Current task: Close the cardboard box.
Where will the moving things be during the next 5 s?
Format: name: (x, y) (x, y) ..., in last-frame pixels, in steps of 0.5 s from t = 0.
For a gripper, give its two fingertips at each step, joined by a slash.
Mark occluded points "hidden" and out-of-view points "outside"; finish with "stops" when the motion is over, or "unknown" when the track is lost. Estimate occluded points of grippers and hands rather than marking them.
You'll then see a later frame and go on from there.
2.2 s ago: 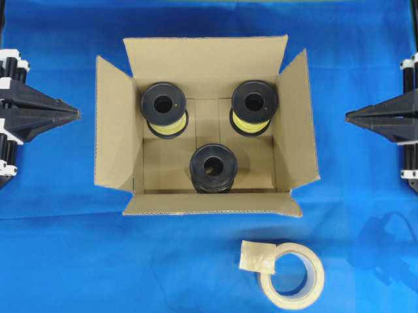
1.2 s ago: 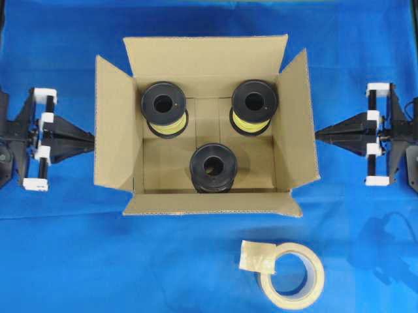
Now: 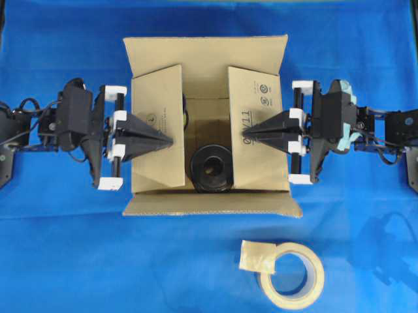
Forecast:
cardboard box: (210, 129) (210, 129) (210, 129) (209, 123) (209, 121) (209, 121) (209, 121) (209, 121) (209, 121) (209, 119) (209, 117)
robot's left gripper: (170, 142)/(170, 145) (181, 144)/(181, 147) (193, 126)/(193, 129) (223, 75)/(224, 77) (232, 76)/(232, 79) stops
robot's right gripper: (246, 136)/(247, 131) (241, 141)/(241, 136) (240, 141)/(240, 136) (240, 141)/(240, 136) (240, 141)/(240, 136) (240, 142)/(240, 137) (246, 147)/(246, 142) (290, 214)/(287, 208) (293, 257)/(290, 252) (283, 216)/(282, 210) (269, 163)/(269, 158)

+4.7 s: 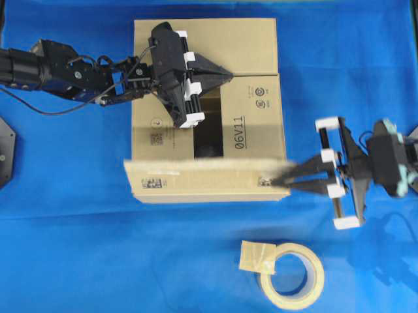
cardboard box: (209, 117) (209, 117) (209, 116) (209, 114) (209, 114) (209, 114) (209, 115) (209, 121) (210, 138) stops
robot's left gripper: (230, 74)/(231, 77) (230, 74)/(231, 77) (229, 73)/(230, 76) (227, 33)/(228, 36) outside outside (203, 6)/(204, 8) (200, 18)/(201, 21) (196, 70)/(196, 72) (182, 104)/(183, 107) (176, 115)/(177, 118)
robot's right gripper: (277, 189)/(276, 183) (265, 162)/(265, 157) (262, 162)/(262, 157) (261, 161)/(261, 156) (261, 161)/(261, 156) (260, 161)/(261, 156) (260, 160)/(260, 155) (260, 160)/(260, 155) (259, 157)/(260, 152) (259, 156)/(259, 151) (258, 149)/(259, 144)

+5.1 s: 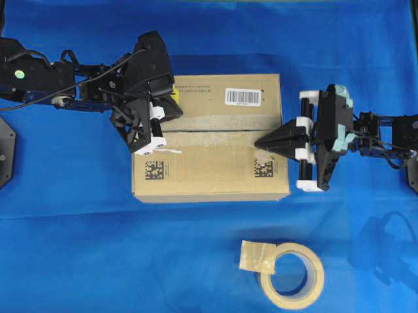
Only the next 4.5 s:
robot's left gripper: (176, 115)/(177, 118) (176, 116)/(177, 118) (176, 116)/(177, 118) (164, 122)/(164, 124) (157, 127)/(157, 130) (159, 133)/(159, 135) stops
robot's right gripper: (258, 145)/(259, 140) (258, 127)/(259, 123) (259, 129)/(260, 124) stops

